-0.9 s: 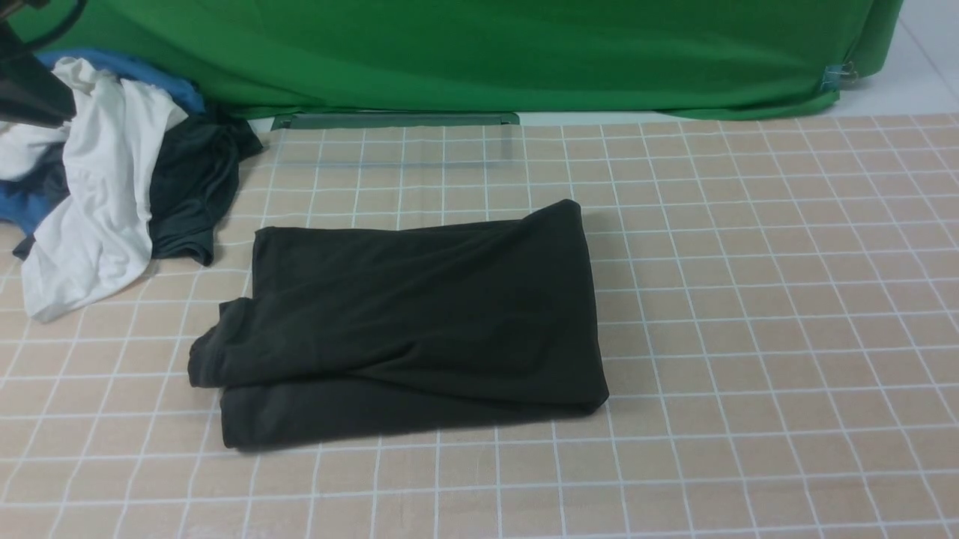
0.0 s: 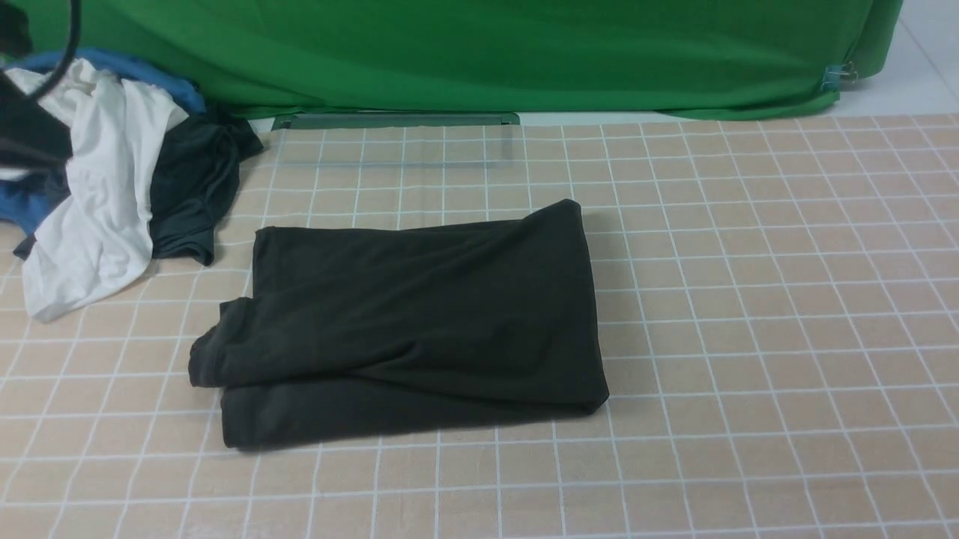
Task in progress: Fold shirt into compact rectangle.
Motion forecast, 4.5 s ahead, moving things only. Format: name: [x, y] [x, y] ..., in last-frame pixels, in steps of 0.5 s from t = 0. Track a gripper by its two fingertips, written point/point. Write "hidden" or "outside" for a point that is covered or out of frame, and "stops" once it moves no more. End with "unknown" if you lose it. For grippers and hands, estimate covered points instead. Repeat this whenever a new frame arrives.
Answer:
robot's left gripper: [50, 146]/[55, 144] [159, 307]/[162, 307] [75, 308]/[78, 307] outside [2, 420]/[5, 419] [62, 465]/[65, 464] [58, 472]/[61, 472] stops

